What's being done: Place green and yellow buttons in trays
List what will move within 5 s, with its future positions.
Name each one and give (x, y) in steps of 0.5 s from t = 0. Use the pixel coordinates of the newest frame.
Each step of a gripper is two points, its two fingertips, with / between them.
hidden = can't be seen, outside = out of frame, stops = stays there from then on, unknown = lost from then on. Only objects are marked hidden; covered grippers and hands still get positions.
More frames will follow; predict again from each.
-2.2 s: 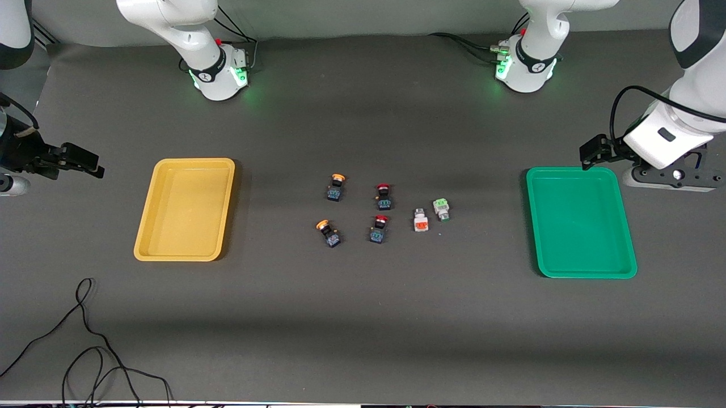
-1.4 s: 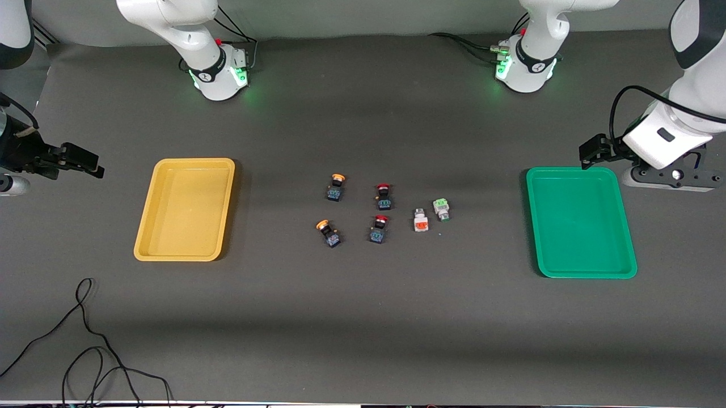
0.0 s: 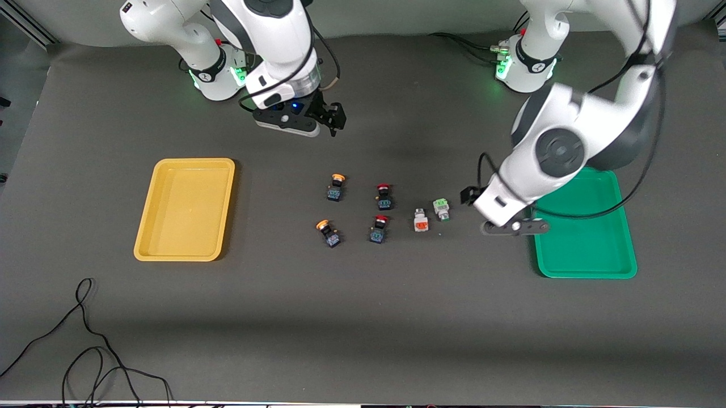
yellow-capped black button: (336, 187) (336, 187) (336, 187) (336, 187) (331, 180) (304, 177) (185, 201) (150, 206) (151, 208) (164, 212) (169, 214)
white and green button: (441, 209) hidden hidden hidden hidden (591, 210) (613, 225) (601, 225) (593, 222) stops
robot's left gripper: (472, 202)/(509, 201) (440, 212)/(470, 210) (433, 210)/(461, 209) (439, 212)/(451, 211) (464, 206)/(478, 205) (587, 210)/(603, 212) (609, 225)/(623, 229) (587, 225)/(600, 228) (586, 222)/(598, 224) (581, 220)/(603, 221) (592, 210)/(627, 212)
robot's right gripper: (296, 126)/(332, 134) (305, 157)/(336, 164) (315, 187)/(342, 192) (324, 192)/(337, 195) (323, 189)/(336, 192) (289, 186)/(304, 188) (175, 215)/(191, 212) (113, 211)/(128, 207) (149, 214)/(162, 211) (155, 220)/(171, 215) (138, 234)/(166, 223)

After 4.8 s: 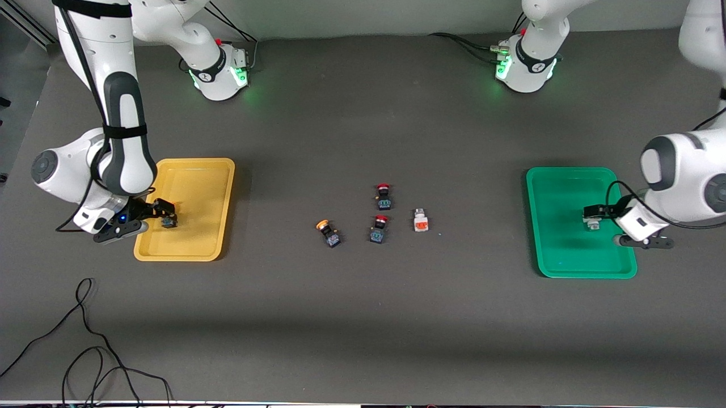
yellow-capped black button: (329, 233) (329, 233) (329, 233) (329, 233) hidden hidden hidden hidden (270, 215) (178, 217) (188, 215)
white and orange button: (421, 220) (421, 220) (421, 220) (421, 220) hidden hidden hidden hidden hidden (482, 195) (530, 209)
robot's left gripper: (586, 215)/(617, 217) (564, 211)/(600, 209) (461, 224)/(494, 216) (417, 234)/(446, 228) (405, 232)/(433, 226) (411, 233)/(440, 227) (406, 228)/(434, 223) (417, 226)/(429, 223) (435, 213)/(449, 210) (501, 196)/(519, 193) (590, 206)/(608, 206)
robot's right gripper: (146, 228)/(173, 219) (119, 240)/(152, 229) (177, 250)/(210, 236) (276, 240)/(308, 226) (313, 234)/(344, 222) (311, 245)/(338, 235) (319, 244)/(334, 238) (314, 240)/(326, 236) (266, 227)/(281, 225) (164, 224)/(178, 222) (165, 221)/(178, 219)

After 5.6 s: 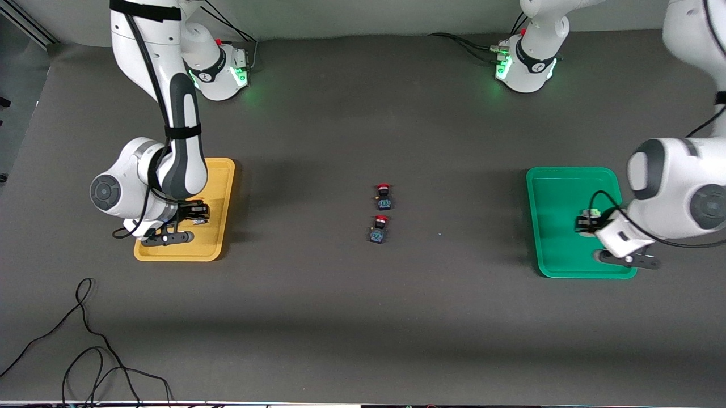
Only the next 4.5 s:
white and orange button: (585, 224) (564, 220) stops
robot's left gripper: (577, 229)/(592, 231) (557, 224)/(571, 226) (552, 225)/(566, 226) (557, 225)/(573, 226) (562, 219)/(593, 221) (611, 187)/(654, 190) (625, 166)/(674, 170) (618, 165)/(667, 170) (612, 164)/(661, 169) (604, 158)/(654, 163)
robot's right gripper: (193, 217)/(206, 216) (181, 219)/(210, 214) (148, 212)/(181, 205) (125, 199)/(163, 193) (106, 188)/(145, 182) (75, 180)/(115, 174) (59, 177)/(101, 172) (55, 180)/(98, 175) stops

